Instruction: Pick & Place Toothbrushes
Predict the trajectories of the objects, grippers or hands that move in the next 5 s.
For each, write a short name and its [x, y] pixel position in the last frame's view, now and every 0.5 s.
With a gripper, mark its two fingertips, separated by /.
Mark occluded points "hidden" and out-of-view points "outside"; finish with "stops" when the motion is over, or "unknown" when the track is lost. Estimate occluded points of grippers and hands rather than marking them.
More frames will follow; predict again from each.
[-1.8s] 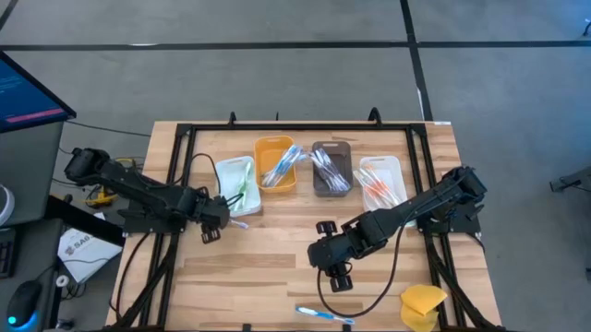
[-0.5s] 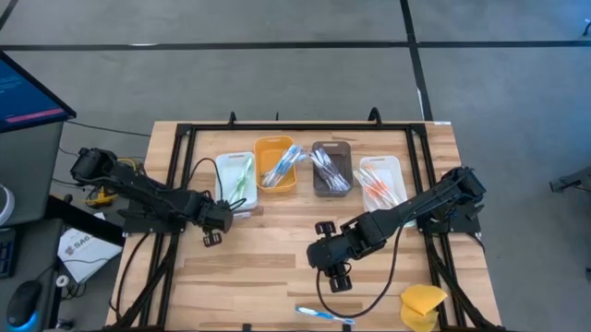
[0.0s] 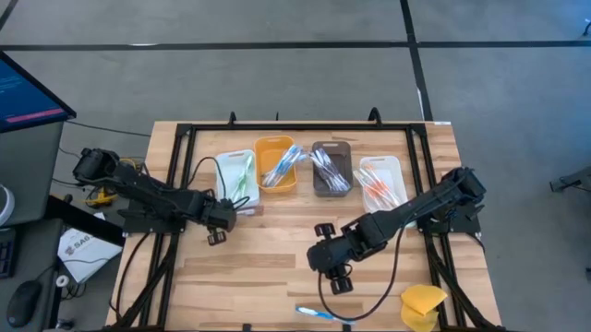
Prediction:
purple wrapped toothbrush: [232, 214] [234, 221] [242, 237] [255, 252] [258, 255] [259, 254] [261, 253] [288, 238] [324, 199] [322, 166] [320, 165]
robot's left gripper: [219, 218]/[219, 219] [218, 224]/[218, 225] [227, 240]/[227, 240] [259, 253]/[259, 254] [263, 254]/[263, 256] [264, 254]/[264, 255] [266, 250]/[266, 251] [266, 240]/[266, 248] [263, 228]/[264, 237] [264, 217]/[266, 225] [266, 218]/[267, 226]
robot's right gripper: [320, 271]/[317, 262] [323, 276]/[320, 266] [323, 276]/[320, 267] [295, 278]/[292, 269] [279, 261]/[276, 253] [269, 262]/[266, 253] [267, 257]/[267, 255] [280, 246]/[280, 246] [327, 190]/[327, 189] [332, 158]/[332, 158] [331, 155]/[331, 154]

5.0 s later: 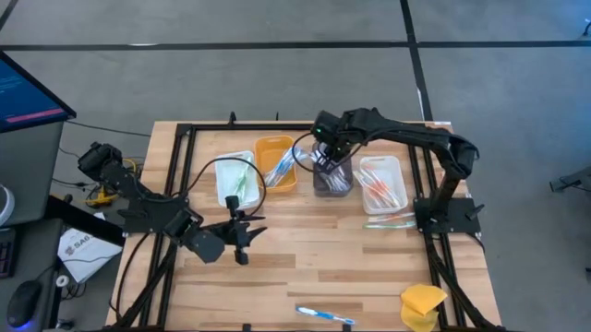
robot's right gripper: [331, 155]/[332, 155] [327, 159]/[327, 158] [329, 164]/[331, 162] [333, 161]/[335, 158] [350, 201]/[351, 197] [374, 219]/[375, 215] [371, 231]/[371, 227] [370, 232]/[370, 228] [367, 232]/[367, 228] [367, 233]/[367, 224] [365, 234]/[364, 222]

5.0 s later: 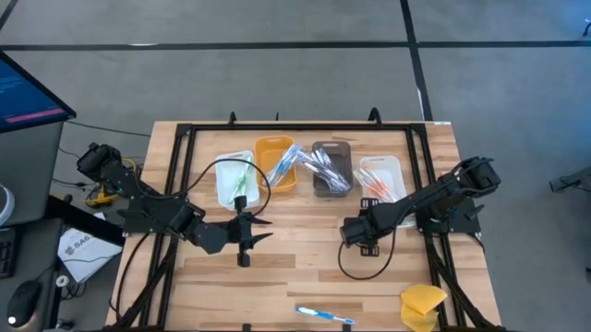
green wrapped toothbrush: [390, 225] [390, 225] [390, 227] hidden hidden hidden hidden [304, 243] stops
robot's left gripper: [272, 223]/[273, 232] [272, 223]/[273, 232] [272, 223]/[273, 232] [272, 223]/[273, 232] [273, 222]/[275, 231] [276, 224]/[278, 232] [285, 236]/[285, 245] [289, 226]/[289, 235] [291, 237]/[290, 246] [298, 238]/[297, 246] [297, 241]/[297, 242]
robot's right gripper: [364, 233]/[364, 222] [367, 232]/[367, 221] [366, 232]/[366, 228] [365, 237]/[365, 237] [340, 242]/[340, 242] [294, 251]/[294, 251] [284, 244]/[284, 243] stops

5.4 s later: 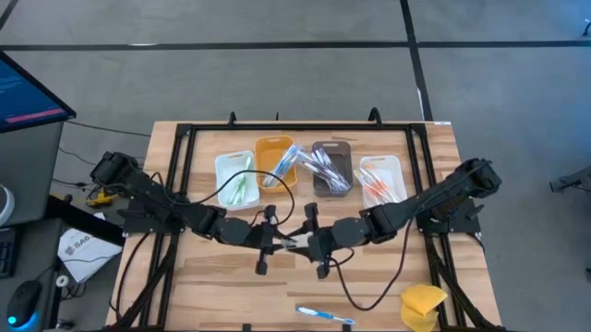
green wrapped toothbrush: [300, 242] [268, 219] [236, 173] [236, 170] [237, 173] [237, 176] stops
robot's left gripper: [297, 243]/[296, 244] [277, 223]/[277, 224] [240, 173]/[241, 174] [242, 166]/[242, 166] [242, 171]/[242, 171] [237, 174]/[239, 175] [235, 173]/[240, 176] [237, 169]/[241, 173] [253, 199]/[252, 206] [254, 227]/[252, 233] [252, 230]/[250, 236]
robot's right gripper: [286, 250]/[284, 239] [308, 271]/[302, 253] [305, 264]/[300, 245] [301, 255]/[297, 237] [305, 259]/[300, 241] [304, 259]/[299, 241] [304, 259]/[299, 241] [320, 272]/[315, 254] [332, 310]/[322, 293] [332, 298]/[329, 283] [320, 319]/[316, 308]

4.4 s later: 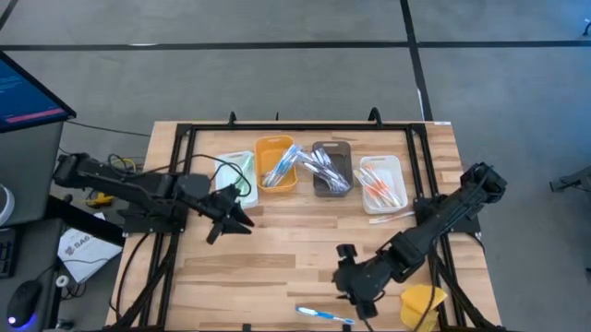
blue wrapped toothbrush: [325, 315] [325, 315] [325, 315] [325, 315] [325, 315] [325, 314] [325, 312] [318, 295] [302, 258] [285, 220] [282, 218]
robot's left gripper: [254, 225]/[252, 232] [252, 230]/[250, 236] [252, 230]/[250, 236] [248, 239]/[245, 245] [242, 251]/[238, 258] [242, 252]/[238, 258] [247, 244]/[244, 251] [246, 245]/[242, 252] [246, 229]/[244, 238] [262, 212]/[260, 222] [262, 206]/[262, 215]
robot's right gripper: [338, 298]/[333, 283] [323, 318]/[318, 305] [323, 309]/[323, 297] [321, 327]/[323, 309] [321, 322]/[325, 307] [321, 317]/[324, 306] [321, 307]/[322, 305] [318, 295]/[318, 294] [295, 257]/[295, 257] [283, 220]/[284, 219] [283, 205]/[283, 204]

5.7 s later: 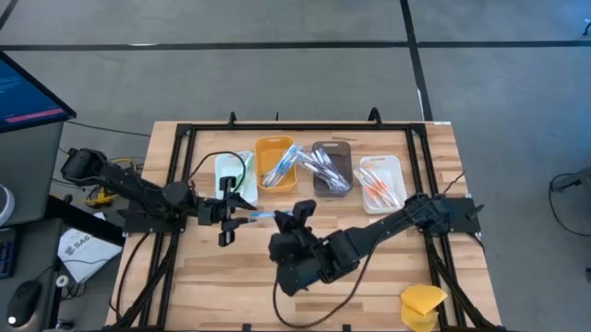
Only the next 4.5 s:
blue wrapped toothbrush: [277, 215] [274, 206] [274, 206] [270, 203] [266, 206] [269, 202] [272, 191] [272, 177] [272, 163] [275, 166]
robot's left gripper: [258, 211]/[257, 220] [265, 203]/[265, 212] [265, 200]/[266, 209] [265, 200]/[265, 209] [265, 204]/[265, 206] [267, 203]/[267, 204] [282, 182]/[282, 184] [282, 137]/[283, 138] [283, 139]/[284, 140] [282, 150]/[283, 150]
robot's right gripper: [276, 212]/[276, 212] [274, 202]/[274, 201] [276, 206]/[276, 206] [272, 198]/[272, 198] [269, 202]/[270, 199] [289, 205]/[291, 199] [306, 218]/[308, 212] stops

